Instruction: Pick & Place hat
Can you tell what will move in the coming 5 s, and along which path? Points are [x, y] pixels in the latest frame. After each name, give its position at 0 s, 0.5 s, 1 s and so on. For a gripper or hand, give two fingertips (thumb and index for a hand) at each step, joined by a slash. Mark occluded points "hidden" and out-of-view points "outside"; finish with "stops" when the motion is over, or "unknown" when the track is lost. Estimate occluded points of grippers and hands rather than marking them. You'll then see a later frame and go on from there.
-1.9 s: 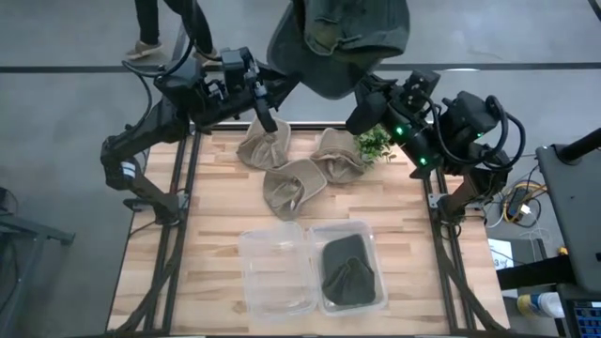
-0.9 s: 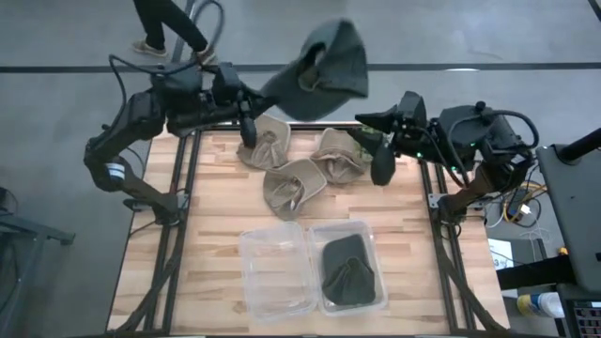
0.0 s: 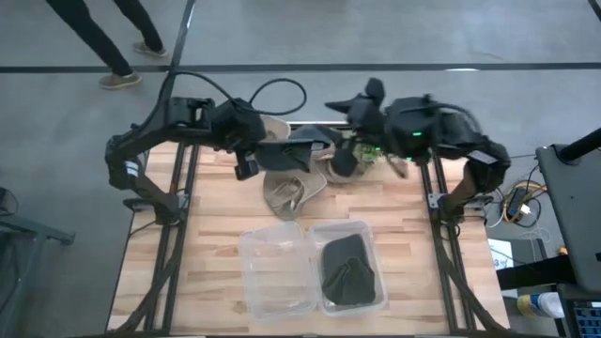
dark green cap: [293, 150] [289, 150] [289, 152] [289, 155] [289, 160] [303, 155] [329, 196] [336, 223] [337, 244] [339, 264] [339, 269]
robot's left gripper: [259, 146]/[260, 146] [255, 141]/[255, 142] [255, 141]/[255, 142] [255, 142]/[255, 143] [257, 129]/[258, 134] [242, 91]/[245, 98] [233, 75]/[238, 82] [238, 77]/[243, 84] [244, 81]/[249, 88] [246, 82]/[251, 89] [250, 86]/[255, 93]
robot's right gripper: [317, 124]/[326, 105] [295, 146]/[300, 132] [290, 153]/[294, 140] [290, 145]/[290, 144] [297, 146]/[297, 146] [317, 138]/[318, 138] [348, 172]/[348, 172] [356, 220]/[356, 220] [360, 239]/[360, 239] [348, 242]/[350, 242] [332, 233]/[346, 230]

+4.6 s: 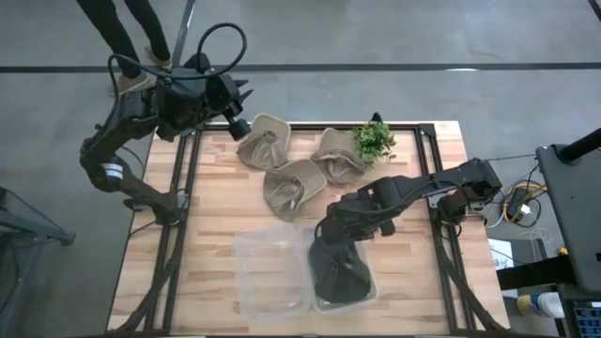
robot's left gripper: [247, 82]/[251, 89] [253, 89]/[257, 96] [259, 104]/[263, 111] [258, 109]/[264, 113] [271, 130]/[275, 132] [283, 135]/[286, 136] [292, 152]/[296, 154] [290, 154]/[296, 158] [288, 157]/[295, 161] [283, 162]/[290, 167] [287, 165]/[289, 166]
robot's right gripper: [345, 242]/[349, 241] [328, 220]/[342, 216] [328, 148]/[340, 141] [347, 120]/[356, 113] [344, 131]/[352, 124] [336, 149]/[343, 141] [341, 155]/[349, 146] stops

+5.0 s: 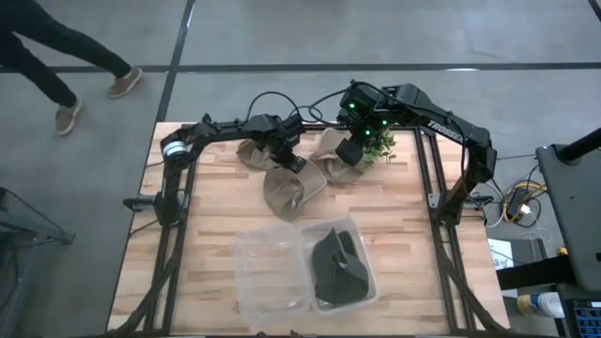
tan cap: [292, 188] [292, 173] [292, 159] [288, 138] [282, 120] [285, 115] [289, 111] [290, 109] [295, 108] [290, 161] [280, 215]
robot's left gripper: [287, 165]/[289, 166] [288, 160]/[289, 161] [282, 147]/[283, 147] [269, 114]/[269, 114] [257, 103]/[257, 103] [262, 101]/[262, 101] [263, 103]/[263, 103] [262, 102]/[263, 103] [241, 68]/[249, 74] [209, 29]/[218, 34] [204, 26]/[212, 32]
robot's right gripper: [340, 154]/[347, 145] [339, 152]/[346, 143] [328, 142]/[335, 132] [316, 117]/[325, 109] [315, 96]/[324, 90] [310, 101]/[319, 97] [315, 99]/[315, 99] [315, 99]/[315, 99] [319, 105]/[319, 104] [313, 129]/[313, 129] [300, 187]/[300, 187]

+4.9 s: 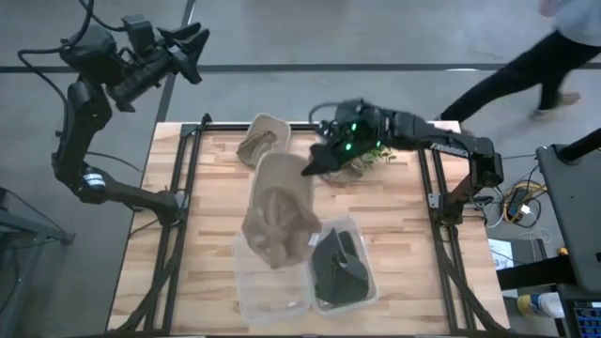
tan cap: [281, 210] [276, 233] [271, 257] [268, 274] [270, 272] [270, 272] [271, 273] stops
robot's left gripper: [203, 26]/[211, 31] [204, 25]/[212, 31] [204, 25]/[213, 32] [206, 26]/[215, 33] [209, 27]/[218, 35] [211, 33]/[220, 40] [220, 44]/[228, 52] [220, 44]/[228, 52] [220, 44]/[229, 52] [236, 80]/[244, 86] [254, 100]/[262, 103]
robot's right gripper: [303, 175]/[303, 175] [295, 217]/[295, 217] [285, 236]/[285, 236] [284, 234]/[284, 234] [278, 238]/[278, 238] [274, 244]/[284, 237] [276, 235]/[282, 229] [281, 245]/[283, 244] [278, 247]/[286, 241] [281, 231]/[287, 224] [311, 184]/[315, 175]

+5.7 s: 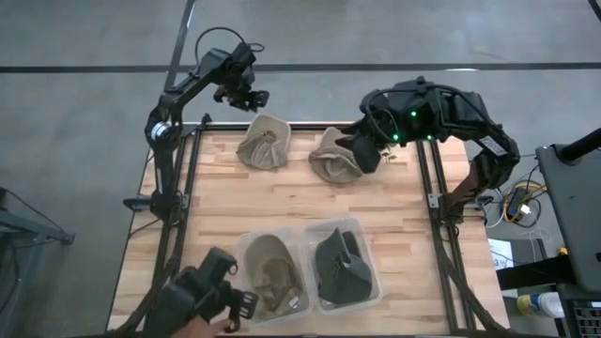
tan cap: [265, 143] [265, 143] [265, 143] [267, 132] [269, 121] [270, 110] [259, 152] [260, 221] [275, 259] [275, 272] [274, 277]
human hand: [231, 323]/[205, 312] [230, 317]/[207, 300] [234, 315]/[210, 299] outside outside outside outside outside outside outside outside
robot's left gripper: [247, 110]/[255, 111] [245, 122]/[252, 123] [248, 122]/[255, 123] [253, 125]/[254, 125] [249, 111]/[249, 111] [243, 98]/[243, 98] [226, 132]/[226, 132] [230, 198]/[230, 198] [255, 238]/[256, 238] [256, 256]/[256, 256] [250, 257]/[253, 257]
robot's right gripper: [336, 143]/[341, 133] [326, 143]/[332, 135] [324, 144]/[330, 135] [324, 143]/[330, 135] [325, 137]/[331, 128] [330, 120]/[336, 109] [343, 119]/[349, 107] [350, 115]/[356, 104] stops

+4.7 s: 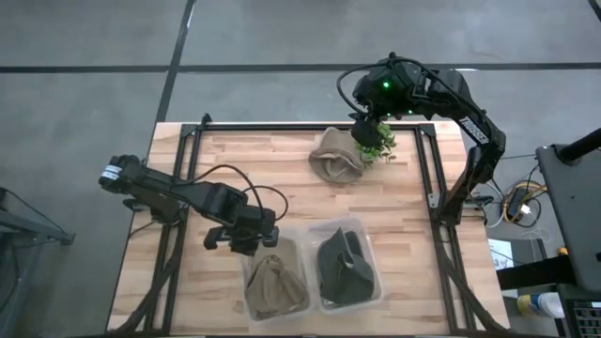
robot's left gripper: [253, 255]/[253, 255] [250, 256]/[257, 257] [253, 245]/[264, 246] [274, 161]/[283, 161] [285, 109]/[292, 108] [296, 96]/[302, 93] [302, 107]/[308, 104] [319, 118]/[325, 114] [322, 114]/[328, 109] [323, 109]/[328, 105] [320, 102]/[324, 99]
robot's right gripper: [349, 116]/[355, 104] [349, 116]/[355, 104] [348, 121]/[352, 109] [345, 131]/[349, 121] [347, 130]/[348, 120] [335, 133]/[335, 125] [321, 146]/[321, 141] [352, 154]/[352, 150] [363, 162]/[363, 159] [370, 181]/[376, 181] [363, 182]/[369, 178]

